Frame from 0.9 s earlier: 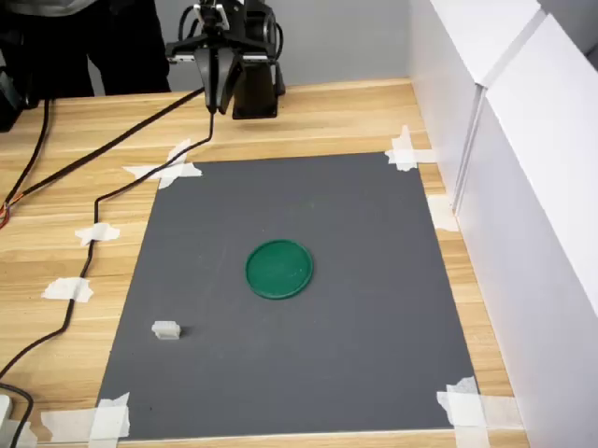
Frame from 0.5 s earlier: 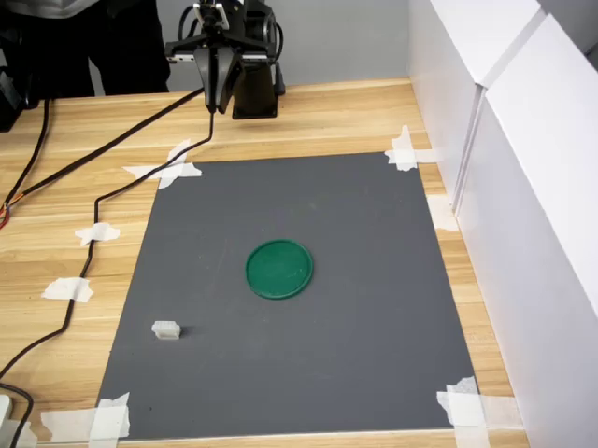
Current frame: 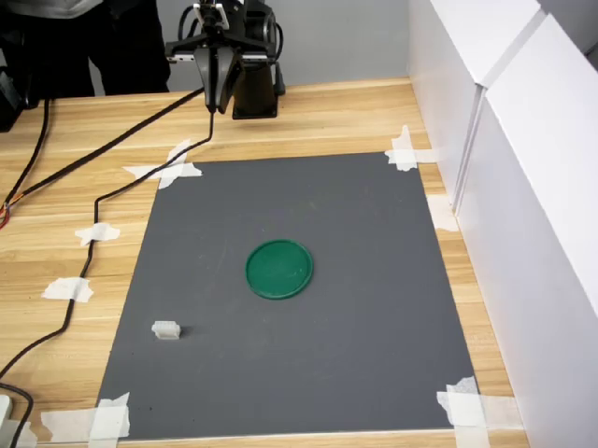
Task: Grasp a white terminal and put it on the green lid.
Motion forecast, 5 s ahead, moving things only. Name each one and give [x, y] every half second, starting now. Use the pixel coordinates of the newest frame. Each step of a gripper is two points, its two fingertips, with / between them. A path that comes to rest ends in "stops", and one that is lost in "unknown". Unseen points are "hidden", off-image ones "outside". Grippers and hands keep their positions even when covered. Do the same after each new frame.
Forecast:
gripper: [222, 114]/[217, 114] [222, 113]/[216, 113] [205, 76]/[198, 76] [230, 101]/[189, 108] [220, 161]/[146, 172] [188, 247]/[113, 260] [194, 281]/[126, 296] [218, 305]/[155, 323] [217, 307]/[154, 324] [200, 292]/[131, 311] [166, 290]/[96, 305]

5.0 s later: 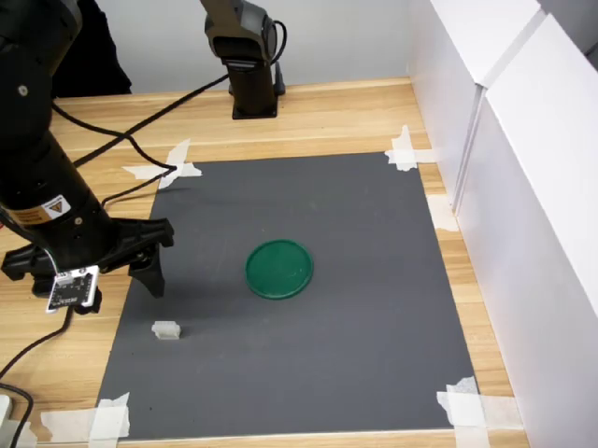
white terminal: [166, 330] [166, 330] [166, 330] [166, 330] [166, 330] [201, 292] [268, 257] [278, 259] [274, 264] stops
gripper: [166, 290]/[96, 305] [192, 296]/[126, 316] [199, 305]/[137, 325] [203, 316]/[142, 335] [188, 322]/[157, 333] [207, 297]/[177, 308] [286, 238]/[264, 252] [287, 250]/[264, 264] [292, 220]/[241, 243] [176, 129]/[174, 129] [200, 98]/[200, 98]

